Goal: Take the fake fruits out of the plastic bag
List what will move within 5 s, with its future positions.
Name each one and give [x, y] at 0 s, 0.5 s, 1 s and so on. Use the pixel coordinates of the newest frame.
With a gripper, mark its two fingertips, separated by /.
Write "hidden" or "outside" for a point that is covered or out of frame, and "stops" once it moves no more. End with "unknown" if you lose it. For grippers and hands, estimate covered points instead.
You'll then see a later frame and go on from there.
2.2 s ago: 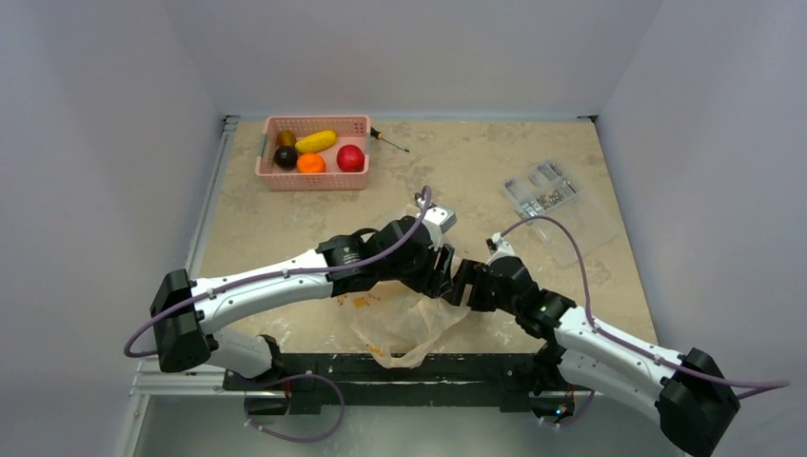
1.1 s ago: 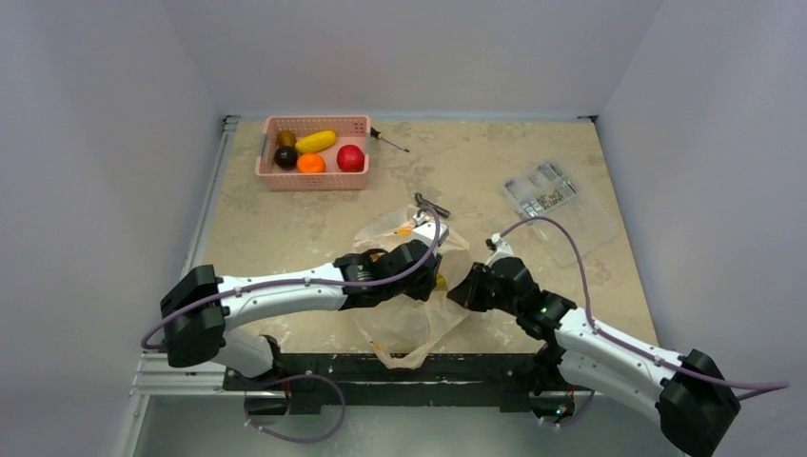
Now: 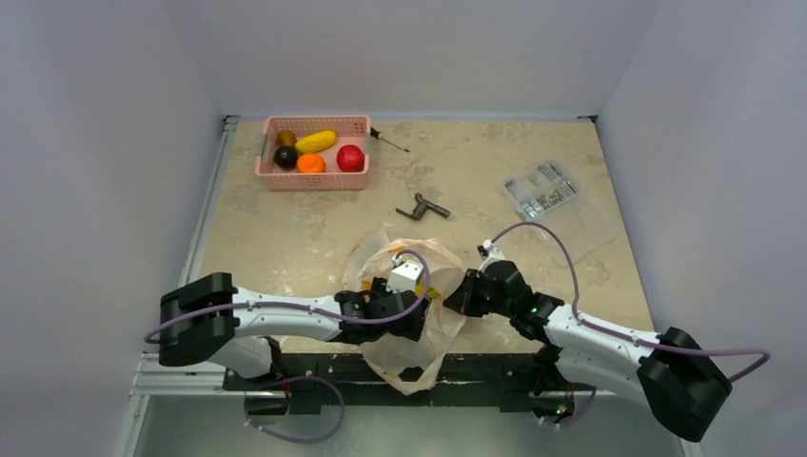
translucent plastic bag: [403, 300] [395, 270] [399, 284] [403, 292] [406, 294] [406, 295] [408, 292] [409, 288] stops
yellow banana bunch: [414, 290] hidden [403, 278] [407, 284] [407, 284] [411, 282] hidden hidden hidden hidden [412, 269]
dark red apple: hidden [420, 244] hidden hidden hidden hidden hidden hidden hidden [430, 256] [427, 258]
robot's left gripper: [392, 310]/[421, 322] [383, 270]/[414, 281] [385, 306]/[417, 321] [413, 336]/[423, 339] [388, 303]/[415, 317] [410, 287]/[425, 296] [414, 284]/[431, 293] [422, 272]/[437, 278] [425, 264]/[437, 269] [432, 267]/[433, 268] [424, 261]/[425, 262]
robot's right gripper: [444, 302]/[445, 302] [435, 262]/[436, 263] [424, 288]/[447, 287] [429, 311]/[442, 312] [438, 303]/[439, 303] [435, 300]/[443, 300] [426, 259]/[453, 252] [441, 238]/[445, 238] [449, 246]/[452, 246] stops

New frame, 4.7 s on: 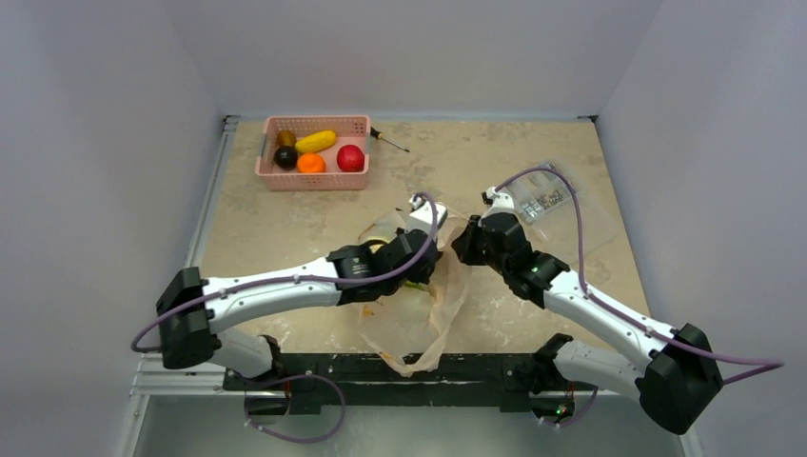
yellow banana bunch: hidden [415, 270] [394, 205] [352, 160] [341, 148] [337, 145] [335, 151] stops
dark red apple: [430, 256] [425, 261] [421, 267] [420, 269] [421, 269] [421, 269] [420, 269] [420, 268] [423, 272] stops
robot's left gripper: [428, 257]/[430, 258] [423, 270]/[424, 271] [395, 191]/[396, 191] [358, 134]/[359, 134] [349, 120]/[350, 120] [320, 115]/[355, 107] [323, 224]/[347, 219] [364, 295]/[376, 297] [403, 271]/[422, 278] [388, 247]/[414, 256] [430, 279]/[442, 283]

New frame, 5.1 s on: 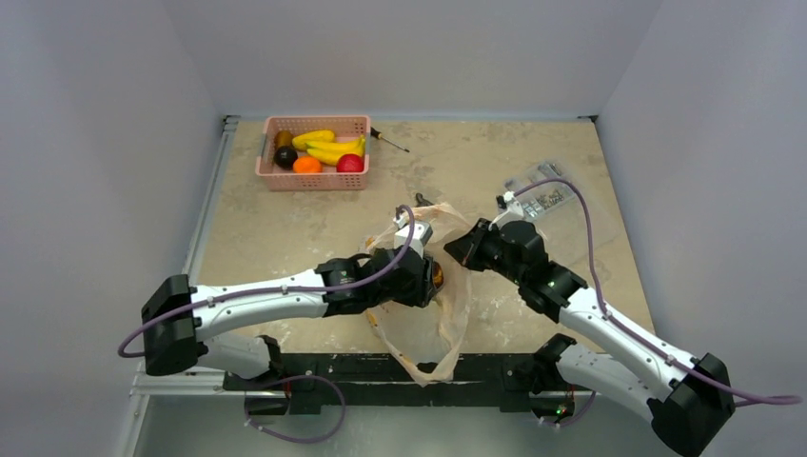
dark red apple: [427, 274] hidden hidden [450, 280] [444, 279] [400, 248] hidden hidden hidden [337, 144] [340, 141]
robot's left gripper: [423, 287]/[435, 290] [415, 271]/[445, 276] [416, 273]/[448, 278] [431, 272]/[456, 279] [441, 277]/[463, 287] [383, 236]/[405, 246] [298, 203]/[329, 205] [297, 166]/[323, 162] [317, 133]/[340, 130] [316, 144]/[346, 142] [296, 138]/[334, 136]
robot's right gripper: [446, 246]/[447, 246] [448, 246]/[449, 246] [456, 253]/[457, 254] [457, 252]/[458, 253] [470, 245]/[472, 246] [480, 236]/[481, 236] [477, 232]/[479, 233] [468, 234]/[470, 235] [465, 237]/[466, 237] stops

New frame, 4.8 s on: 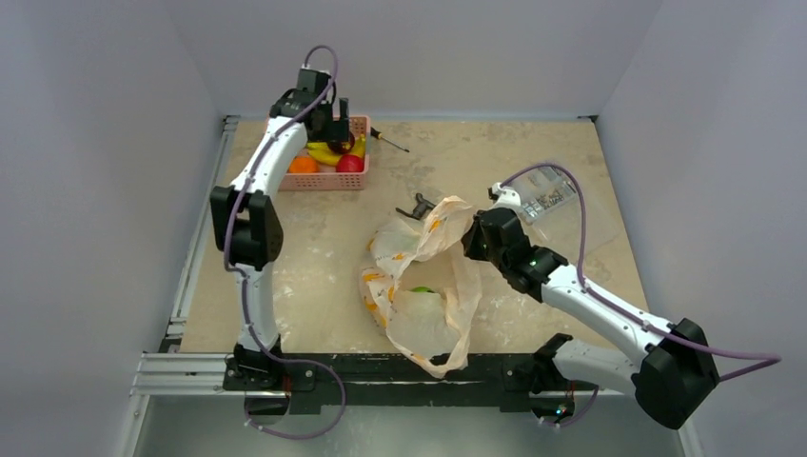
robot's left gripper: [308, 139]/[343, 139] [315, 218]/[349, 220] [369, 286]/[388, 301] [422, 278]/[447, 289] [420, 265]/[452, 272] [432, 283]/[455, 279] [405, 268]/[440, 266] [404, 257]/[433, 254] [405, 255]/[430, 253] [418, 251]/[420, 251] [423, 261]/[424, 261]

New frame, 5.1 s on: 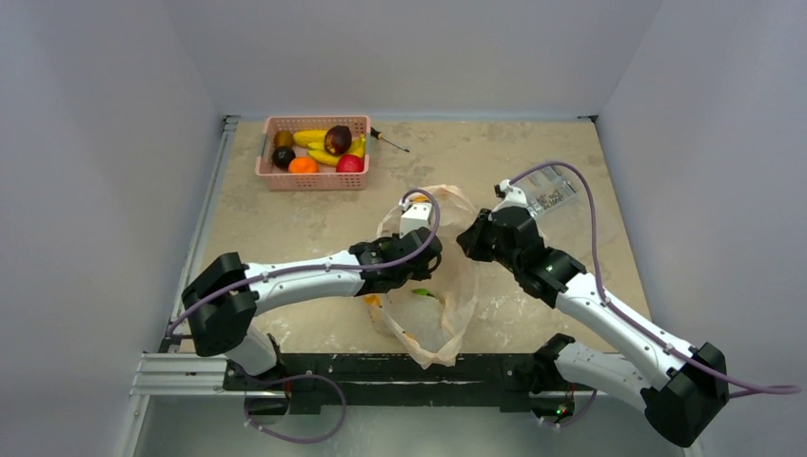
translucent plastic bag: [424, 274] [424, 273] [420, 261] [420, 263] [418, 262] stops
green oblong fruit: hidden hidden hidden [422, 255] [424, 265] [422, 271] [341, 196] hidden hidden hidden [299, 151]
robot's left gripper: [421, 261]/[426, 262] [405, 246]/[432, 246] [406, 234]/[427, 231] [412, 240]/[430, 240] [423, 272]/[440, 276] [424, 267]/[435, 275] [338, 192]/[351, 183] [293, 168]/[301, 151] [293, 139]/[295, 124] [289, 130]/[291, 113] [290, 156]/[295, 124]

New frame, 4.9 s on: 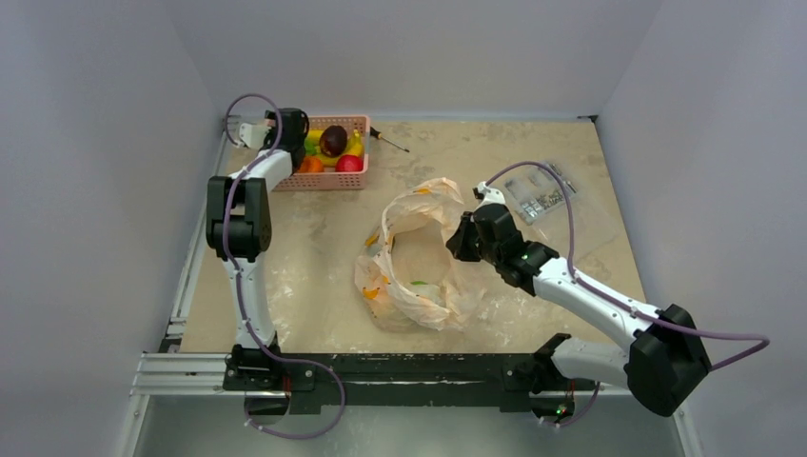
dark green avocado: [383, 244] [383, 244] [383, 244] [386, 246] [401, 243] [393, 235] hidden hidden hidden hidden hidden
small orange fruit: hidden hidden hidden [388, 276] [403, 270] hidden hidden hidden hidden hidden hidden
light green round fruit: [421, 293] [421, 293] [421, 293] [418, 289] [433, 279] [436, 282] hidden hidden [420, 292] stops
robot's left gripper: [290, 155]/[295, 124] [282, 149]/[293, 116] [331, 205]/[351, 179] [331, 245]/[352, 236] [345, 267]/[358, 269] [409, 289]/[430, 300] [429, 265]/[455, 279] [423, 272]/[449, 280] [413, 268]/[437, 272] [388, 254]/[416, 260] [368, 240]/[404, 241]
robot's right gripper: [447, 243]/[449, 243] [448, 242]/[449, 242] [450, 240]/[451, 240] [453, 204]/[455, 204] [426, 200]/[428, 199] [436, 228]/[473, 221] [451, 256]/[488, 260] [448, 292]/[449, 292] [439, 306]/[440, 305] [436, 302]/[437, 302] [437, 297]/[438, 297]

